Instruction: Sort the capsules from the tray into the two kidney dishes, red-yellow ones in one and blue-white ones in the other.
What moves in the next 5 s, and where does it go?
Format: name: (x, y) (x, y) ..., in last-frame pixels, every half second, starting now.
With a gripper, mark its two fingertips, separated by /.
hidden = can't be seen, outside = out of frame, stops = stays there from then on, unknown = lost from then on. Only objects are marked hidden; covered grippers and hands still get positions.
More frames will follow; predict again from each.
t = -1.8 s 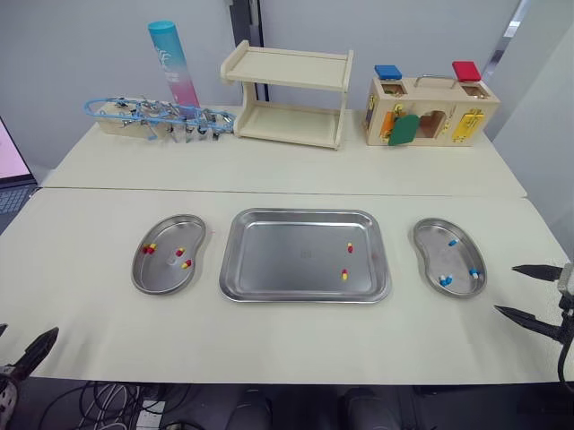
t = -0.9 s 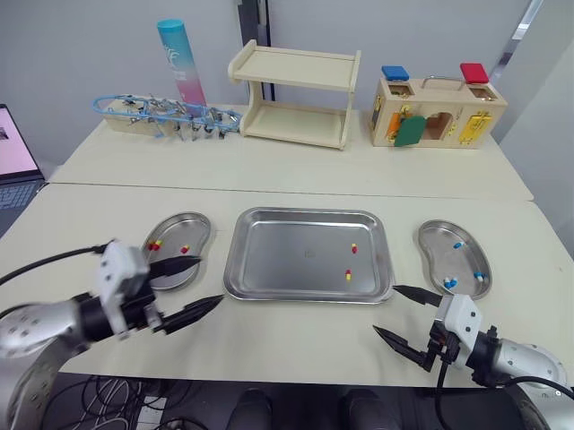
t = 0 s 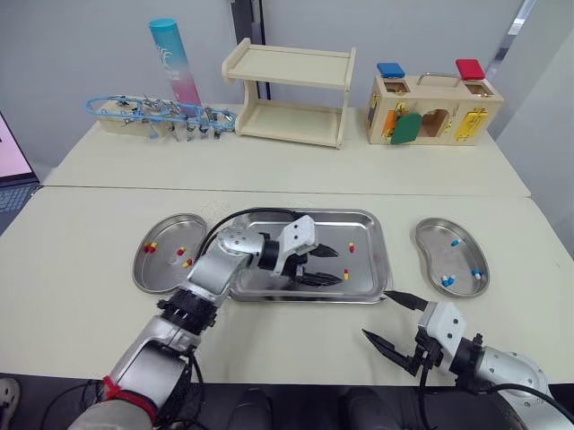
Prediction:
red-yellow capsule: (346, 274) (346, 274) (346, 274) hidden hidden hidden hidden (155, 259) (164, 251) stops
left gripper: (339, 254)/(343, 280) (352, 262)/(358, 286) (357, 264)/(361, 284) (352, 264)/(354, 272) (314, 240)/(318, 248) (211, 228)/(217, 233) (157, 225)/(171, 228) (127, 225)/(164, 232) (109, 230)/(153, 243) (52, 288)/(99, 295) (57, 296)/(101, 306)
right gripper: (382, 292)/(361, 329) (382, 292)/(359, 329) (382, 291)/(358, 328) (380, 287)/(357, 323) (366, 278)/(347, 319) (338, 269)/(327, 314) (327, 266)/(318, 312) (326, 267)/(317, 313) (331, 265)/(322, 312) (439, 258)/(426, 299) (447, 263)/(434, 305)

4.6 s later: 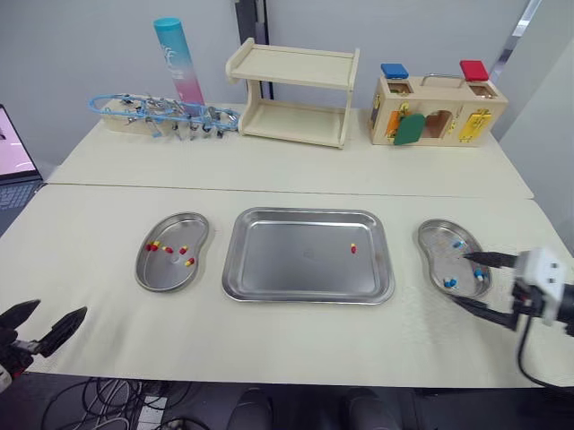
left gripper: (40, 300)/(87, 306) (61, 295)/(105, 306) (82, 290)/(122, 305) (137, 276)/(171, 299) (246, 248)/(265, 285) (320, 236)/(331, 265) (343, 235)/(353, 258) (354, 236)/(363, 259) (357, 241)/(363, 254) (348, 223)/(351, 231) (257, 211)/(261, 216)
right gripper: (462, 256)/(448, 297) (443, 264)/(430, 307) (424, 272)/(411, 317) (406, 280)/(391, 323) (391, 289)/(369, 326) (390, 290)/(363, 322) (387, 286)/(357, 317) (389, 289)/(357, 320) (389, 290)/(357, 320) (385, 284)/(354, 315) (357, 274)/(336, 314)

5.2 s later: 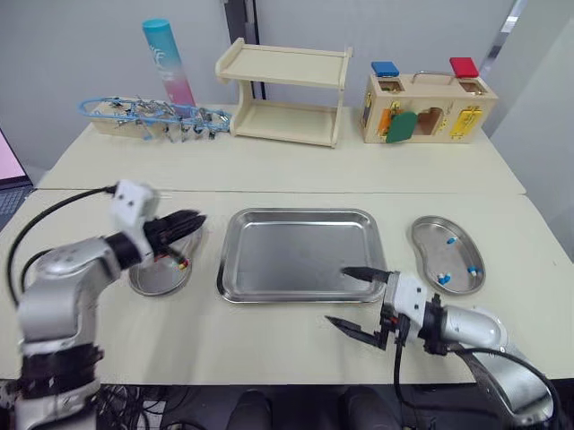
red-yellow capsule: hidden hidden hidden (151, 246) (157, 259) (163, 271) (170, 283) (163, 269) (156, 255) (137, 251) (154, 259)
left gripper: (200, 212)/(206, 216) (184, 221)/(200, 227) (168, 230)/(194, 237) (152, 239)/(188, 248) (159, 252)/(193, 265) (167, 264)/(197, 282) (175, 277)/(202, 299) (167, 262)/(196, 283) (159, 247)/(190, 266) (139, 242)/(173, 260) (155, 252)/(187, 267)
right gripper: (340, 270)/(325, 315) (334, 271)/(321, 317) (329, 272)/(317, 318) (323, 273)/(313, 320) stops

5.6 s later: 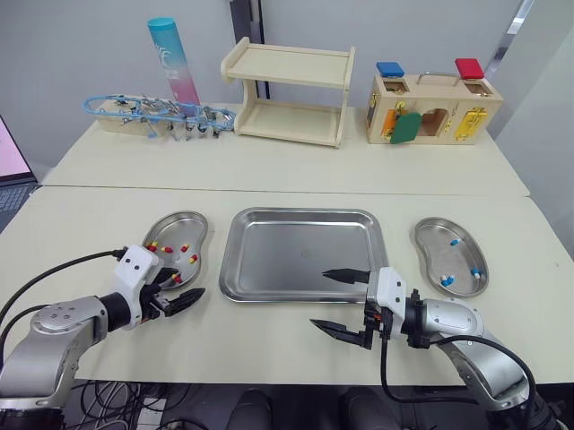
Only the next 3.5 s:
red-yellow capsule: (177, 279) (173, 281) (169, 284) (161, 288) stops
left gripper: (178, 271)/(205, 288) (176, 273)/(196, 300) (174, 276)/(187, 311) (167, 265)/(183, 299) (111, 255)/(141, 278) (48, 282)/(90, 296) (22, 296)/(69, 306) (27, 295)/(74, 307)
right gripper: (321, 273)/(309, 319) (321, 273)/(309, 319) (320, 272)/(308, 318) (320, 272)/(308, 318) (326, 270)/(315, 317) (376, 258)/(368, 306) (478, 244)/(472, 289) (501, 244)/(494, 285)

